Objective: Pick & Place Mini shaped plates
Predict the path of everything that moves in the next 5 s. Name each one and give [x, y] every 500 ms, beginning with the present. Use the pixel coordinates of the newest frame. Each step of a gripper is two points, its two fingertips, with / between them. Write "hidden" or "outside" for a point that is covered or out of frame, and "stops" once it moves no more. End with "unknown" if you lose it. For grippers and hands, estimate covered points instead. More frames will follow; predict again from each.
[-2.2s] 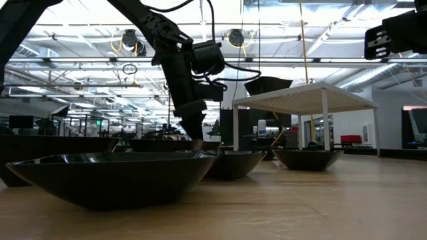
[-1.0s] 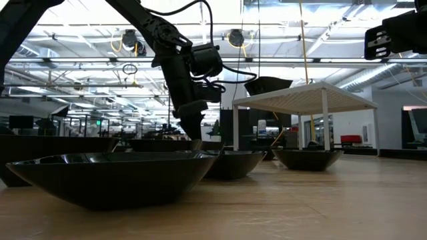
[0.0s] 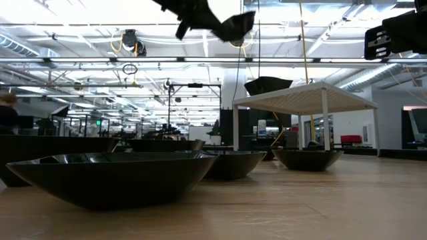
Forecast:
black square mini bowl: [235, 27] [255, 48] [263, 63] [262, 73] [262, 83] stops
robot's left gripper: [222, 28]/[222, 28] [245, 36]/[245, 36] [251, 66]/[251, 65] [252, 64]/[252, 64] [232, 45]/[234, 42] [180, 61]/[180, 53] [184, 112]/[182, 110] [176, 137]/[173, 135] [175, 143]/[172, 141] [171, 157]/[166, 156] [177, 154]/[173, 155]

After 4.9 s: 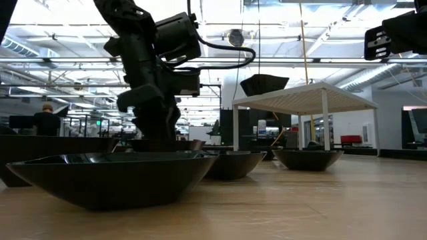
black square mini bowl: [166, 152] [169, 152] [169, 152] [204, 110] [240, 67] [262, 47] [265, 58] [266, 68] [266, 75] [266, 81] [266, 85]
robot's left gripper: [176, 154]/[171, 156] [183, 148]/[179, 149] [183, 148]/[178, 149] [180, 149]/[180, 149] [210, 99]/[210, 98] [253, 29]/[253, 29] [253, 62]/[254, 61] [249, 68]/[249, 68] [249, 67]/[250, 66] [249, 63]/[253, 60] [253, 49]/[256, 48]

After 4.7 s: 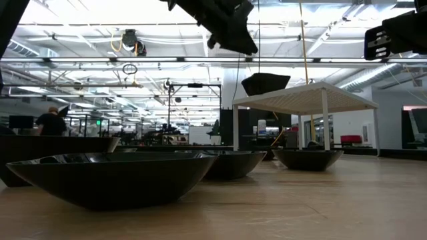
black square mini bowl: [48, 159] [48, 159] [48, 159] [48, 159] [48, 159] [48, 159] [48, 159] [48, 159] [46, 158] [66, 141] [122, 100]
robot's left gripper: [251, 52]/[255, 50] [250, 51]/[251, 51] [261, 73]/[261, 73] [261, 74]/[261, 74] [219, 52]/[219, 52] [120, 89]/[112, 82] [90, 127]/[77, 117] [78, 145]/[63, 135] [79, 144]/[71, 140] [86, 141]/[86, 141] [137, 87]/[136, 87]

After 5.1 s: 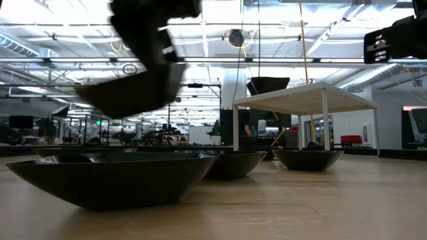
black square mini bowl: [133, 91] [207, 51] [256, 39] [264, 62] [267, 80] [268, 85] stops
robot's left gripper: [156, 77]/[156, 77] [240, 21]/[240, 21] [249, 35]/[249, 34] [253, 55]/[253, 55] [255, 52]/[256, 51] [254, 29]/[257, 27] outside [141, 26]/[140, 19] [101, 121]/[100, 117] [87, 150]/[85, 145] [88, 150]/[87, 147]

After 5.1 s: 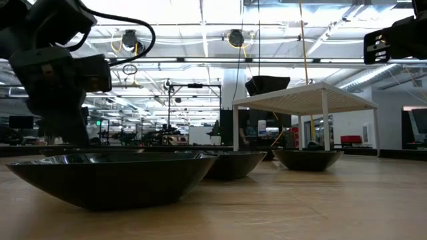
shallow black mini plate: [92, 159] [92, 159] [92, 156] [92, 153] [135, 131] [198, 49] [212, 26] [222, 22] [225, 19] stops
robot's left gripper: [92, 148]/[91, 145] [116, 121]/[113, 110] [93, 159]/[91, 153] [91, 161]/[92, 155] [117, 143]/[117, 143] [194, 40]/[194, 40] [200, 20]/[200, 20] [210, 17]/[210, 17] [213, 11]/[214, 11] stops
robot's right gripper: [387, 31]/[387, 31] [387, 31]/[387, 31] [387, 31]/[387, 31] [387, 31]/[387, 31] [387, 31]/[387, 31] [387, 31]/[387, 31] [386, 23]/[386, 23] [382, 13]/[382, 13] [371, 12]/[371, 12] [313, 5]/[312, 10] [247, 20]/[256, 25]

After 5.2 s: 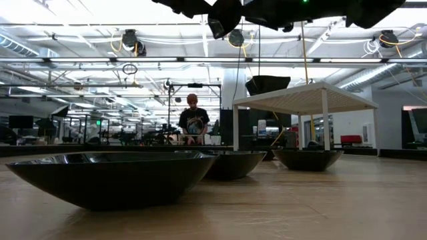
shallow black mini plate: [225, 17] [226, 16] [230, 15] [241, 23] [291, 49] [312, 66] [312, 77] [312, 84] stops
robot's left gripper: [213, 9]/[214, 9] [214, 7]/[214, 7] [216, 2]/[217, 2] outside [193, 20]/[201, 24] [191, 29]/[199, 33] [191, 31]/[198, 35] [194, 31]/[201, 34] [220, 82]/[223, 83] [241, 125]/[245, 123] [234, 140]/[241, 137]
robot's right gripper: [239, 12]/[246, 18] [240, 12]/[246, 16] [244, 14]/[245, 14] [245, 17]/[245, 17] [294, 36]/[294, 36] [323, 73]/[323, 73] [325, 78]/[325, 78] [315, 71]/[317, 71] [285, 33]/[286, 36] [282, 19]/[283, 22] [281, 16]/[281, 20]

